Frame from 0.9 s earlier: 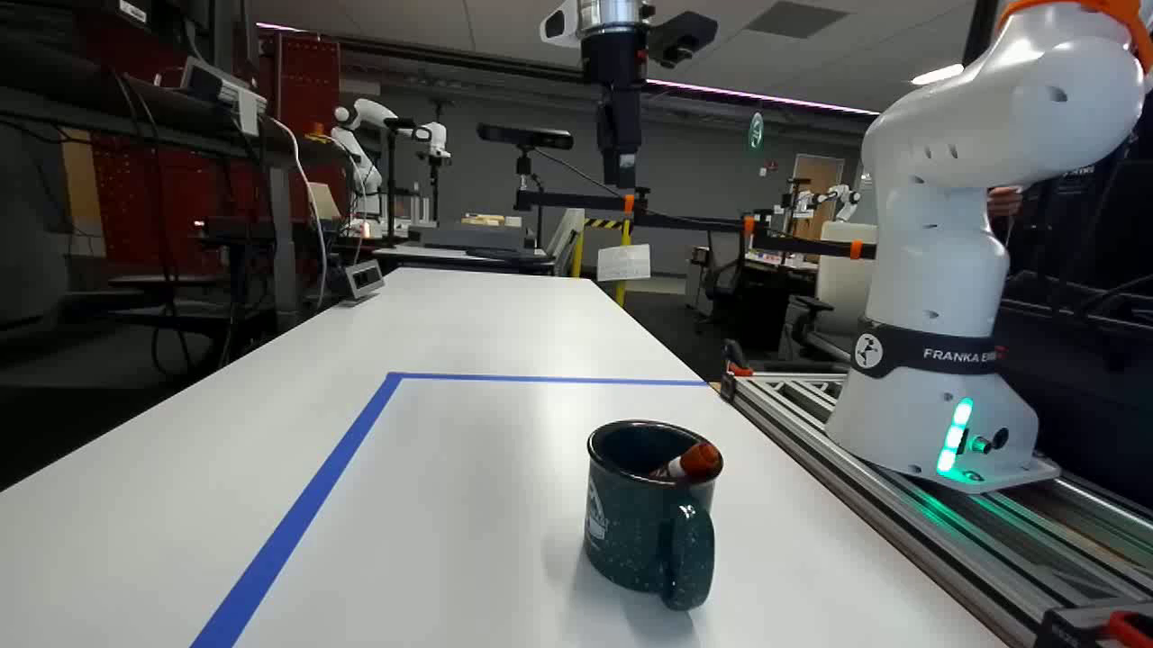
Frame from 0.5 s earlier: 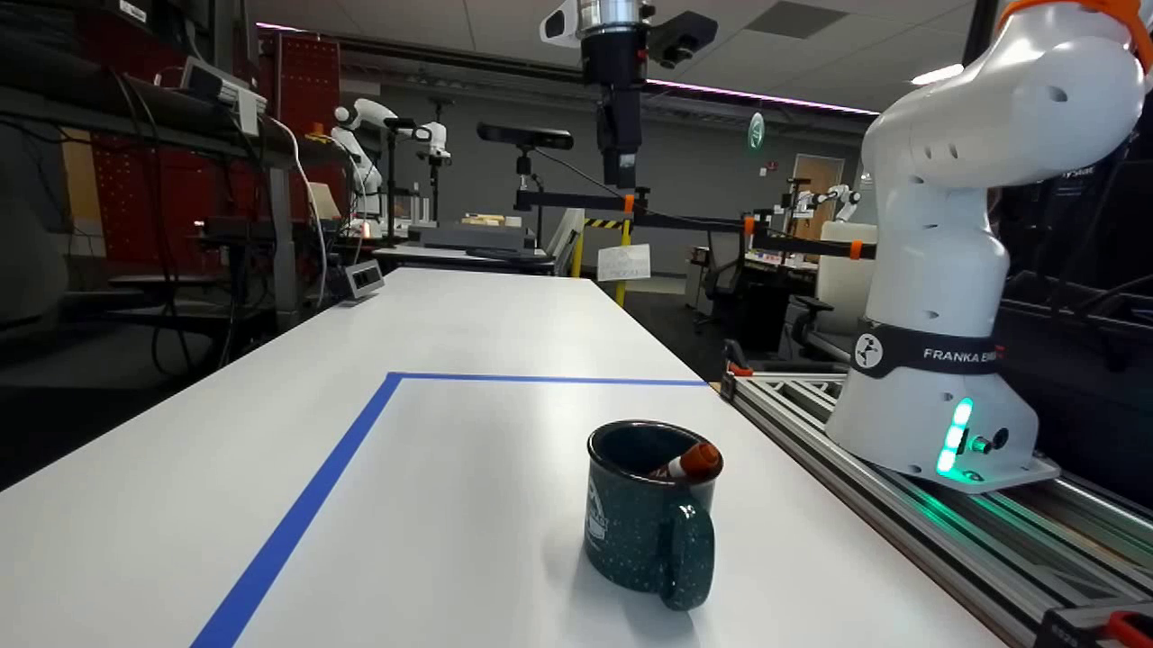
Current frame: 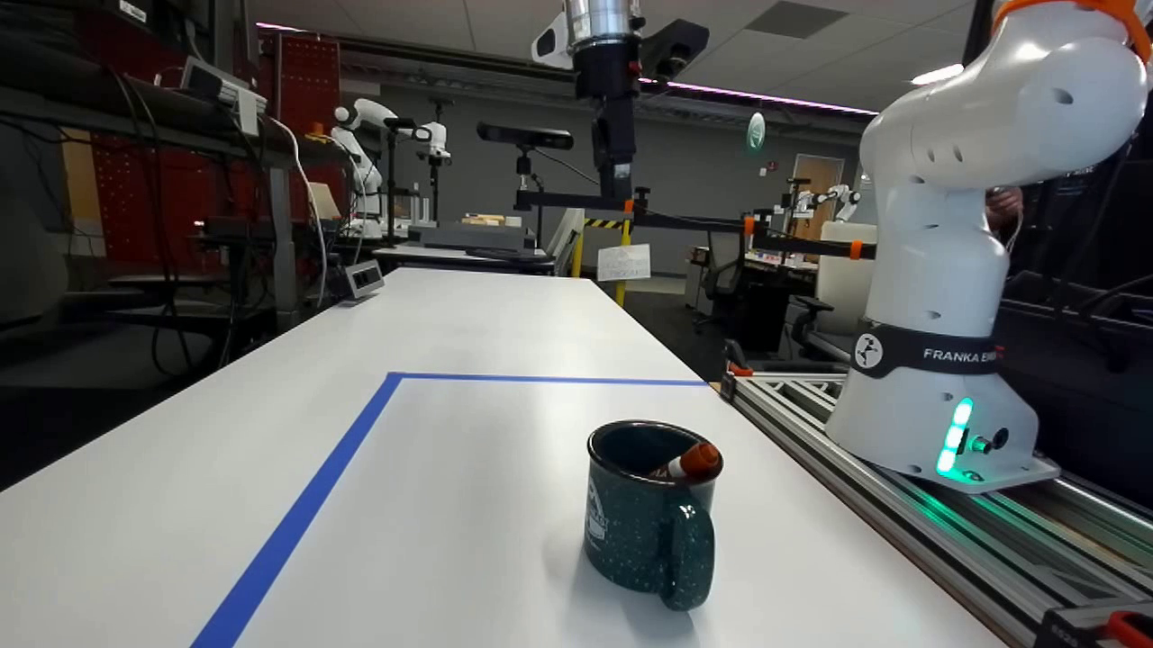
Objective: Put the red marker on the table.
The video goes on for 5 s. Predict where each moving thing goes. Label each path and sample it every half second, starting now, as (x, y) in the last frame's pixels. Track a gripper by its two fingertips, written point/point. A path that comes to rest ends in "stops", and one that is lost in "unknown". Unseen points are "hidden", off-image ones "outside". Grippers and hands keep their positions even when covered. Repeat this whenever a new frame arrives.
gripper: (609, 204)/(621, 203) (615, 257)/(617, 245) (618, 260)/(621, 252) (633, 288)/(623, 271) (648, 336)/(610, 321) (659, 389)/(613, 385) (669, 423)/(639, 426) (681, 441)/(655, 446) (694, 454)/(670, 462) (705, 461)/(680, 471) (700, 466)/(690, 471)

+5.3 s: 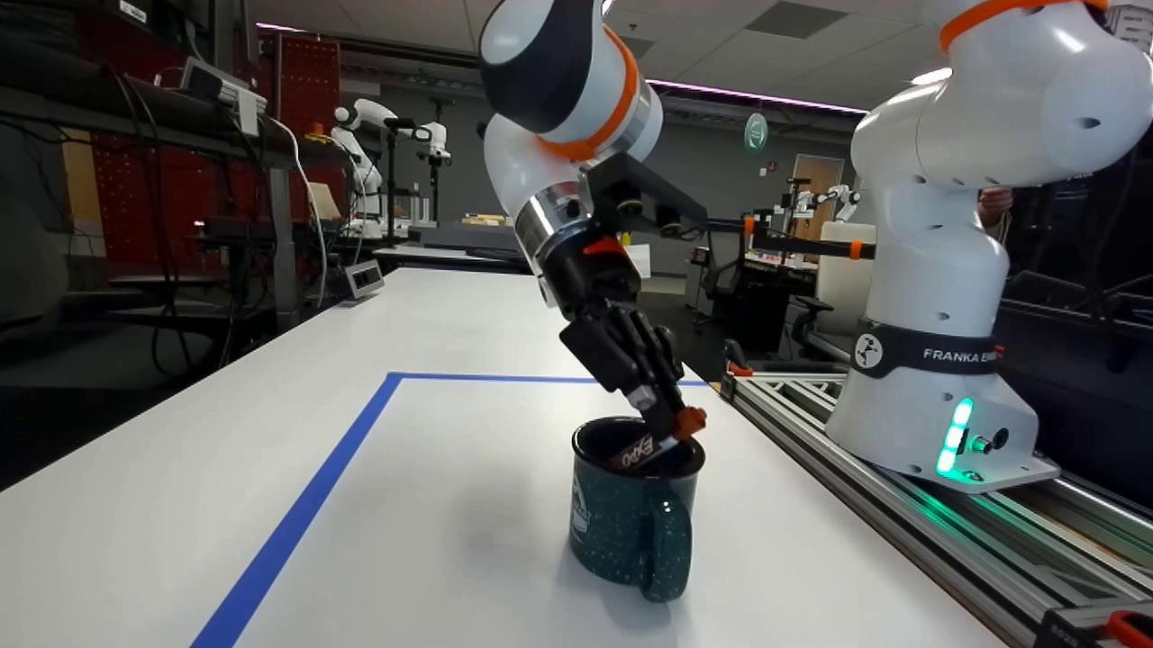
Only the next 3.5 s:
red marker: (647, 448) (614, 360) (552, 339) (525, 371) (528, 410) (533, 428) stops
gripper: (687, 435)/(675, 438) (674, 336)/(664, 332) (574, 328)/(564, 326) (549, 378)/(539, 380) (555, 417)/(546, 420) (569, 420)/(545, 431) (631, 371)/(592, 378) (629, 305)/(598, 297)

